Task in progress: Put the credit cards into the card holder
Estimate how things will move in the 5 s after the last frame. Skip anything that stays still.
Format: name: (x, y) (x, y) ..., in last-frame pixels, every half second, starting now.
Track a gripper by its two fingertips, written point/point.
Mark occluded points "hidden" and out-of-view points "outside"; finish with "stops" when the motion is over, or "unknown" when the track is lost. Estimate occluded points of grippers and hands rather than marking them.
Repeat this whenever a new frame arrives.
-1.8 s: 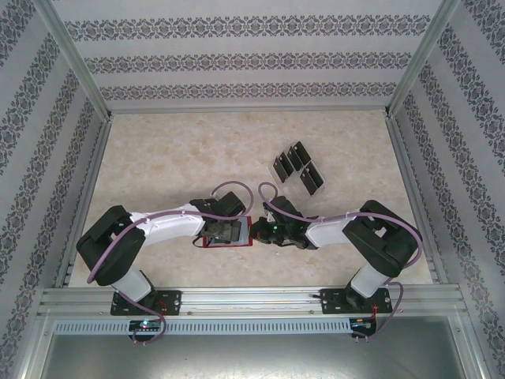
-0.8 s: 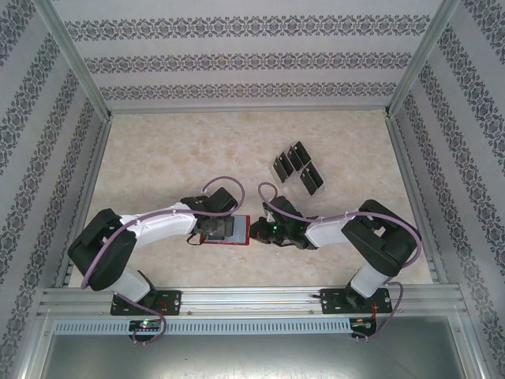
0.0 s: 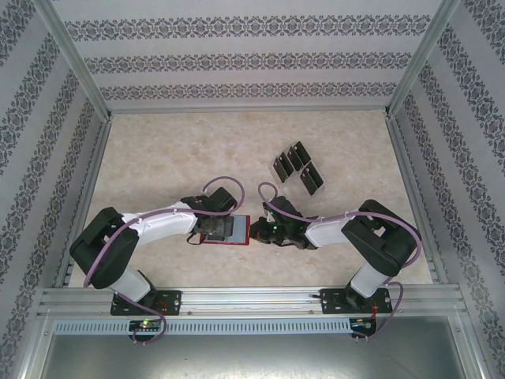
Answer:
black credit card: (217, 229) (216, 229) (217, 228) (217, 228) (216, 228) (216, 228) (216, 228) (215, 228) (211, 228) (206, 228) (206, 228)
robot's left gripper: (197, 223)/(225, 227) (194, 224)/(221, 227) (191, 218)/(219, 218) (182, 227)/(210, 227) (179, 231)/(206, 229) (183, 232)/(210, 230) (183, 232)/(210, 230) (183, 232)/(210, 229) (175, 224)/(202, 217) (171, 224)/(197, 215) (161, 222)/(188, 212)
robot's right gripper: (249, 234)/(249, 234) (250, 234)/(250, 234) (254, 233)/(254, 233) (263, 224)/(268, 226) (243, 229)/(253, 230) (240, 230)/(249, 231) (234, 230)/(244, 231) (227, 227)/(236, 229) (219, 225)/(229, 227) (203, 223)/(213, 224) (185, 219)/(195, 221)

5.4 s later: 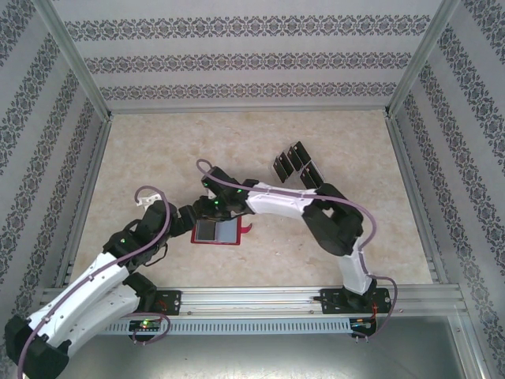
red card holder: (216, 230) (216, 230) (220, 230) (223, 230) (234, 232) (245, 233) (252, 234) stops
black credit card: (206, 228) (206, 228) (210, 229) (213, 229) (223, 230) (235, 232) (241, 233) stops
robot's left gripper: (162, 222)/(189, 212) (170, 227)/(198, 220) (175, 227)/(203, 221) (178, 226)/(205, 221) (185, 226)/(212, 223) (200, 223)/(227, 224) (210, 223)/(237, 227) stops
robot's right gripper: (195, 216)/(205, 217) (243, 224)/(255, 224) (249, 227)/(256, 227) (255, 225)/(255, 225) (282, 229)/(283, 229) (275, 222)/(284, 222) (265, 232)/(274, 233) (263, 234)/(273, 235) (259, 234)/(268, 235) (250, 231)/(259, 233) (246, 229)/(254, 232)

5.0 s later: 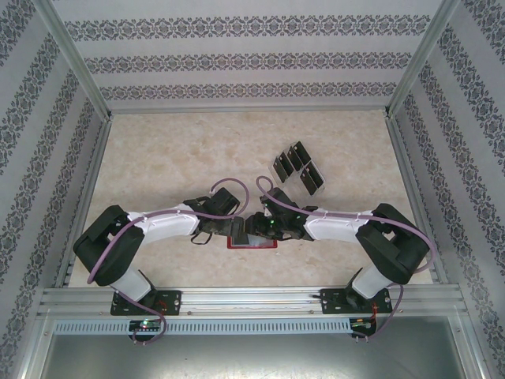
black credit card: (309, 182) (309, 182) (309, 182) (309, 182) (309, 182) (309, 182) (309, 182) (309, 182) (306, 183) (296, 187) (285, 192)
robot's left gripper: (209, 223)/(236, 228) (207, 222)/(234, 226) (200, 217)/(228, 221) (194, 216)/(223, 218) (211, 224)/(238, 229) (208, 225)/(235, 231) stops
robot's right gripper: (246, 229)/(254, 232) (245, 228)/(254, 231) (239, 229)/(248, 231) (241, 222)/(251, 225) (281, 173)/(292, 176) (295, 170)/(305, 170) (305, 173)/(313, 172) (306, 179)/(314, 178) (308, 180)/(310, 179) (307, 179)/(307, 179) (300, 167)/(300, 167)

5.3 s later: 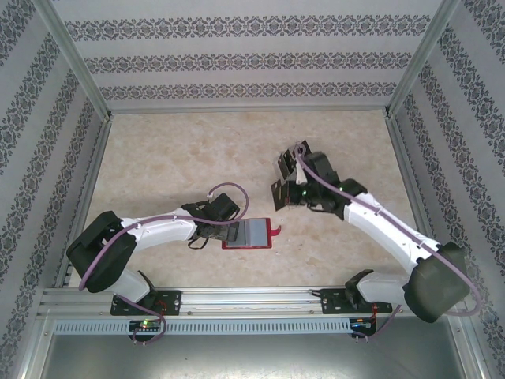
black credit card: (279, 195) (261, 214) (251, 226) (252, 227) (251, 227) (249, 228) (250, 229) (250, 230) stops
robot's right gripper: (282, 193)/(282, 193) (262, 224)/(262, 224) (256, 224)/(257, 224) (257, 227)/(257, 227) (256, 226)/(256, 226) (255, 227)/(255, 227) (255, 228)/(255, 228) (256, 229)/(256, 229) (254, 230)/(254, 230) (256, 232)/(257, 233) (257, 233)/(257, 233)

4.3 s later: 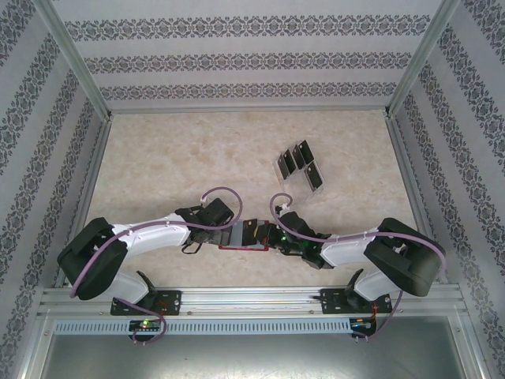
robot's right gripper: (256, 232)/(256, 232) (257, 233)/(257, 233) (258, 234)/(258, 234) (258, 235)/(259, 235) (255, 234)/(256, 234) (254, 233)/(254, 233) (254, 234)/(254, 234) (254, 235)/(254, 235) (249, 234)/(249, 234) (245, 230)/(254, 233) (263, 234)/(263, 234)

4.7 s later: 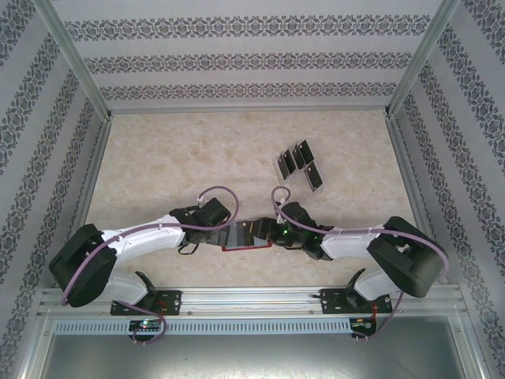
robot's left gripper: (194, 228)/(221, 234) (208, 215)/(236, 221) (224, 221)/(251, 229) (228, 223)/(254, 231) (227, 222)/(253, 230) (220, 224)/(247, 233) (215, 226)/(241, 234) (212, 222)/(239, 229) (195, 215)/(223, 215) (197, 229)/(224, 231) (196, 233)/(224, 237)
robot's right gripper: (251, 228)/(261, 232) (264, 235)/(264, 235) (264, 235)/(264, 235) (264, 236)/(264, 236) (264, 236)/(265, 236) (264, 236)/(264, 236) (264, 235)/(264, 235) (264, 234)/(264, 234) (277, 214)/(285, 217) (261, 233)/(271, 235) (253, 236)/(263, 238)

